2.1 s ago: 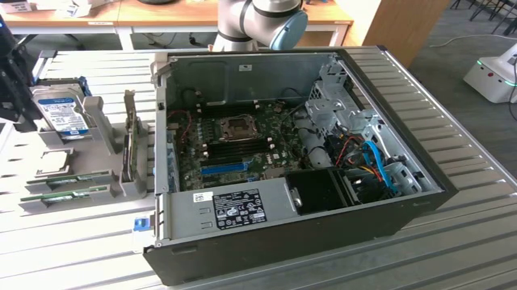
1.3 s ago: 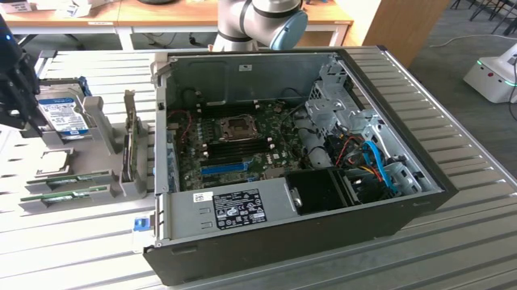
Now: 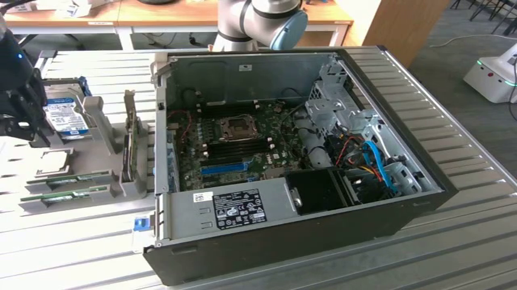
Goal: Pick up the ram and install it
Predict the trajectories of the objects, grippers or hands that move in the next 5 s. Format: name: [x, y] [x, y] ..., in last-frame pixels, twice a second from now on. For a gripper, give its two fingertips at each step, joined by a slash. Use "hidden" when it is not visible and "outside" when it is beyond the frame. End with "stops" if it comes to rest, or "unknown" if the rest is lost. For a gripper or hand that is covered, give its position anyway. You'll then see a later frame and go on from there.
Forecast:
black robot gripper: [39, 146]/[42, 139] [42, 149]/[45, 142] [45, 152]/[48, 145] [47, 155]/[50, 148] [49, 158]/[52, 150] [51, 160]/[54, 153] [53, 163]/[57, 156] [55, 165]/[59, 158] [57, 167]/[60, 160] stops

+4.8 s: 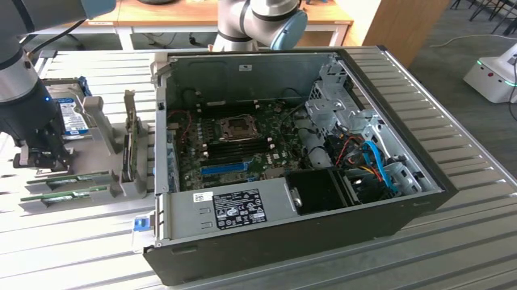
black robot gripper: [58, 170]/[61, 163] [57, 172]/[61, 164] [57, 173]/[60, 166] [56, 175]/[59, 168] [54, 177]/[57, 170] [53, 180]/[56, 173] [52, 183]/[55, 176] [51, 185]/[54, 177] stops

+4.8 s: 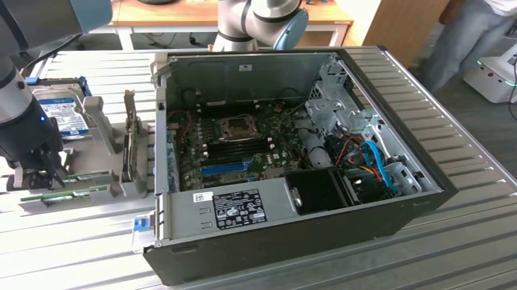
black robot gripper: [53, 187]/[56, 180] [54, 188]/[57, 181] [55, 190]/[58, 183] [57, 192]/[60, 184] [56, 193]/[59, 185] [56, 194]/[59, 186] [56, 194]/[59, 187] [58, 195]/[61, 188] [59, 196]/[62, 188] [60, 196]/[63, 189] [63, 196]/[66, 189]

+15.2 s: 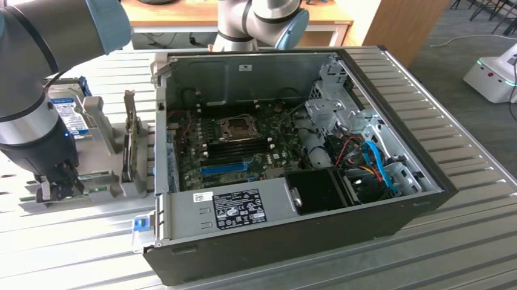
green RAM stick: [65, 195] [63, 193] [61, 191] [59, 189] [57, 187] [55, 184] [53, 180] [49, 177] [47, 173] [44, 168] [41, 163]
black robot gripper: [69, 193]/[70, 192] [68, 191]/[69, 190] [66, 190]/[67, 188] [65, 187]/[65, 186] [63, 185]/[63, 183] [61, 182]/[62, 180] [59, 179]/[60, 177] [56, 175]/[57, 173] [54, 170]/[55, 169] [51, 165]/[52, 164] [49, 161]/[50, 159]

